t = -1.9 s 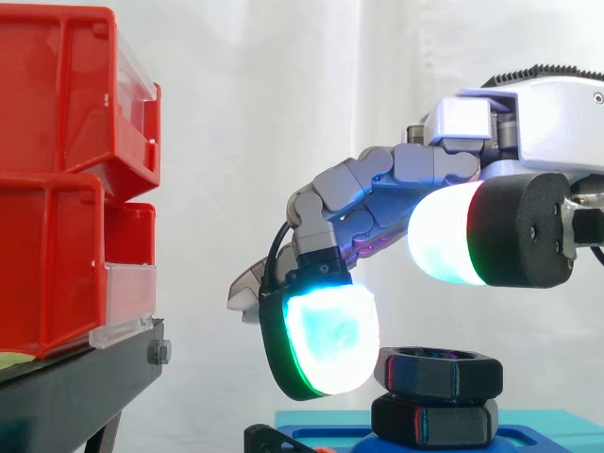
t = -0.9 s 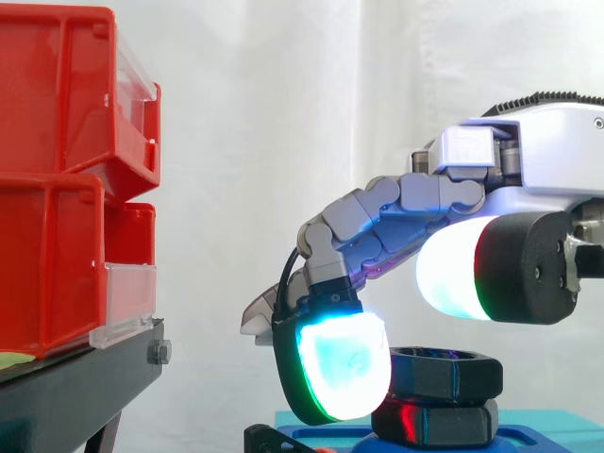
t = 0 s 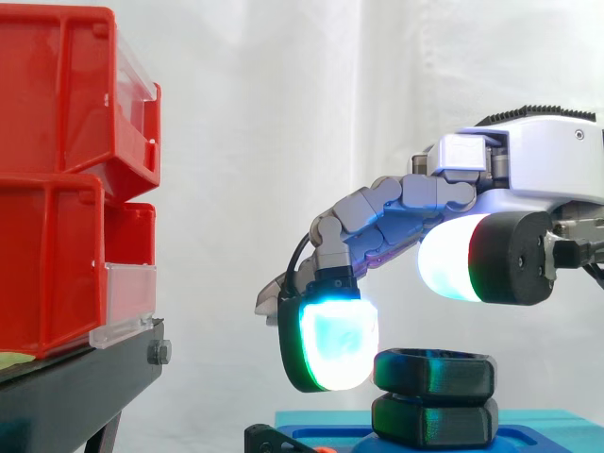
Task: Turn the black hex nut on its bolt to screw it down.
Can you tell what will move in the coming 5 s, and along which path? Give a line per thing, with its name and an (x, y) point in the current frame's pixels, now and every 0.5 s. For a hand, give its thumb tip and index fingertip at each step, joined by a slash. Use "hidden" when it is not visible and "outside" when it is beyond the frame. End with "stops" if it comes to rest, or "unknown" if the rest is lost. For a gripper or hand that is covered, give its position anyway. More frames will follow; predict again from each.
robot hand with glowing fingertips: (424, 258)/(342, 383) (427, 244)/(348, 358) (421, 205)/(340, 323) (413, 186)/(327, 322) (422, 234)/(335, 374) (434, 258)/(344, 393) (445, 281)/(353, 411) (444, 286)/(340, 404) (457, 308)/(339, 408) (462, 306)/(343, 404) (464, 313)/(348, 399)

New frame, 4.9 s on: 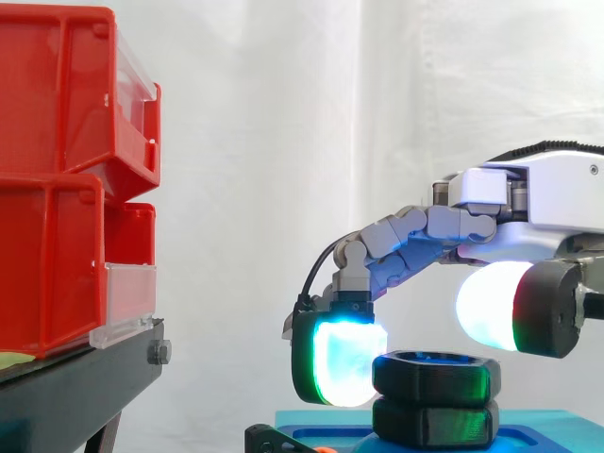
robot hand with glowing fingertips: (462, 306)/(348, 400) (476, 340)/(346, 396) (491, 373)/(343, 392) (489, 324)/(334, 372) (477, 220)/(322, 341) (487, 239)/(328, 368) (500, 282)/(340, 401) (503, 295)/(344, 411) (505, 310)/(344, 421) (500, 298)/(341, 425) (491, 384)/(337, 418)

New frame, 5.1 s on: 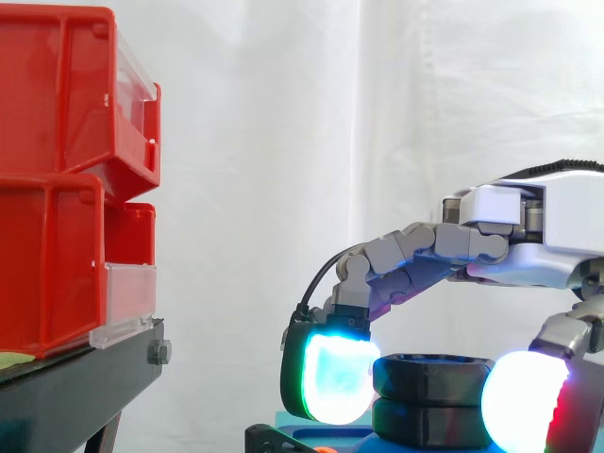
robot hand with glowing fingertips: (490, 407)/(336, 417) (493, 415)/(339, 418) (494, 418)/(341, 416) (495, 420)/(342, 416) (489, 398)/(332, 398) (508, 331)/(338, 349) (569, 221)/(377, 275) outside outside outside outside

